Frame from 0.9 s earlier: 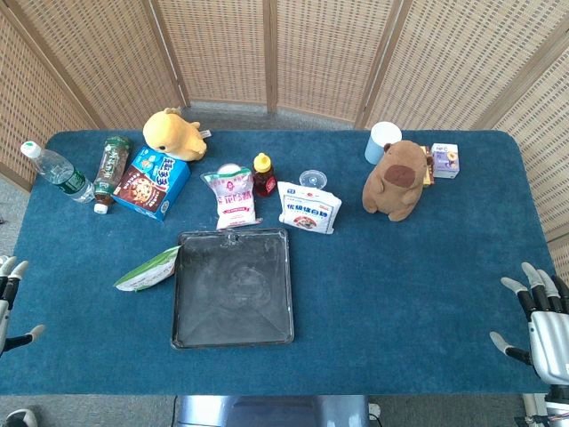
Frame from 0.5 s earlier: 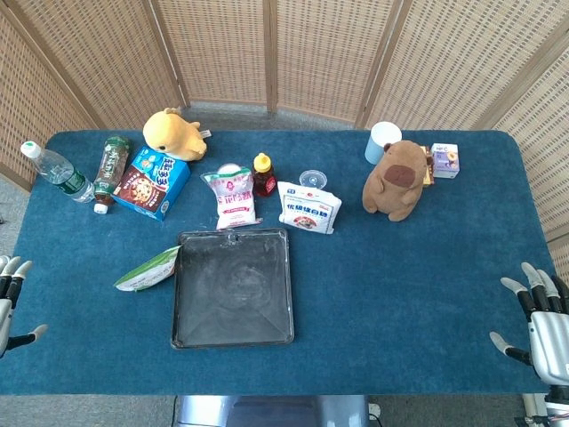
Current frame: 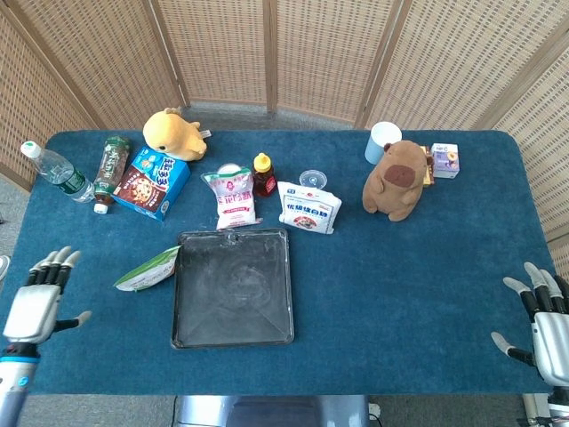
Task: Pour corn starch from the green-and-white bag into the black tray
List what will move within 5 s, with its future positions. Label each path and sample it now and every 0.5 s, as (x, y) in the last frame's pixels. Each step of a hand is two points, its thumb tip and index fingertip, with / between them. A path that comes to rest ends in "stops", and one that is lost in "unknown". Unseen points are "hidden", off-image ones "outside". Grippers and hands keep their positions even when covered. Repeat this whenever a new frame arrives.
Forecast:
green-and-white corn starch bag: (150, 271) (151, 271) (158, 271) (159, 269) (158, 267) (157, 266) (167, 268) (178, 274) (180, 269) (186, 270) (180, 271)
left robot hand: (90, 313)/(80, 253) (136, 304)/(126, 247) (159, 290)/(147, 235) (155, 284)/(149, 243) (141, 278)/(141, 251) (133, 270)/(136, 248) (141, 259)/(148, 237) (157, 255)/(171, 236) (166, 254)/(182, 240) (174, 256)/(190, 243) (158, 257)/(168, 239)

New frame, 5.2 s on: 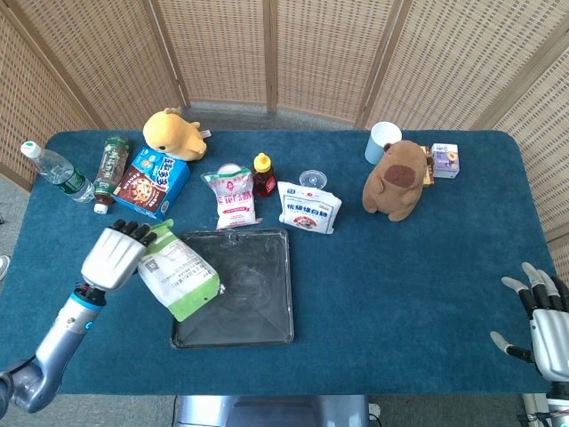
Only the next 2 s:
green-and-white corn starch bag: (177, 271) (163, 264) (162, 279) (161, 290) (161, 290)
left robot hand: (148, 258)/(156, 237) (136, 272)/(132, 241) (131, 293)/(129, 234) (110, 308)/(105, 247) (73, 312)/(63, 251)

